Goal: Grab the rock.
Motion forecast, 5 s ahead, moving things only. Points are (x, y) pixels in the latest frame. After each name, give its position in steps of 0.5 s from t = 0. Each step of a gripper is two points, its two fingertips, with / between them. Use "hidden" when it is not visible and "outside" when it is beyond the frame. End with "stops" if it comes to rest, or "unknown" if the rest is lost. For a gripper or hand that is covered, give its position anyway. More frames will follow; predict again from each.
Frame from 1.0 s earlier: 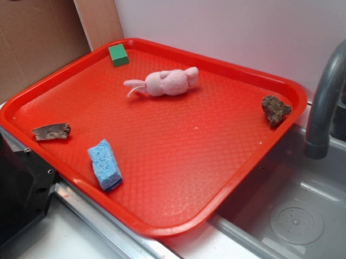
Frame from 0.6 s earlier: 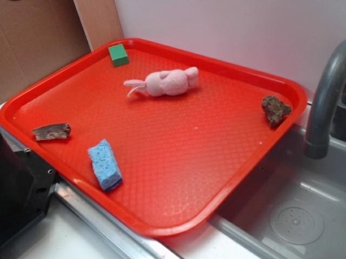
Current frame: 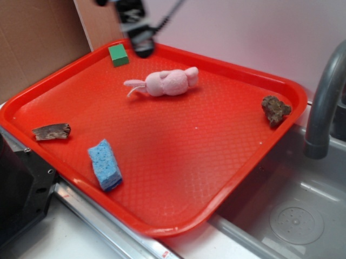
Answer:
brown rock: (276, 110) (276, 110) (276, 110) (276, 110) hidden (266, 115) (227, 126) (225, 130) (223, 134) stops
robot's right gripper: (152, 30)/(162, 54) (240, 53)/(238, 82) (248, 72)/(241, 102) (258, 84)/(255, 115) (283, 98)/(283, 130) (276, 106)/(275, 130) (181, 91)/(184, 101) (201, 81)/(201, 104) (241, 113)/(219, 141) (235, 112)/(210, 141) (234, 126)/(211, 154)

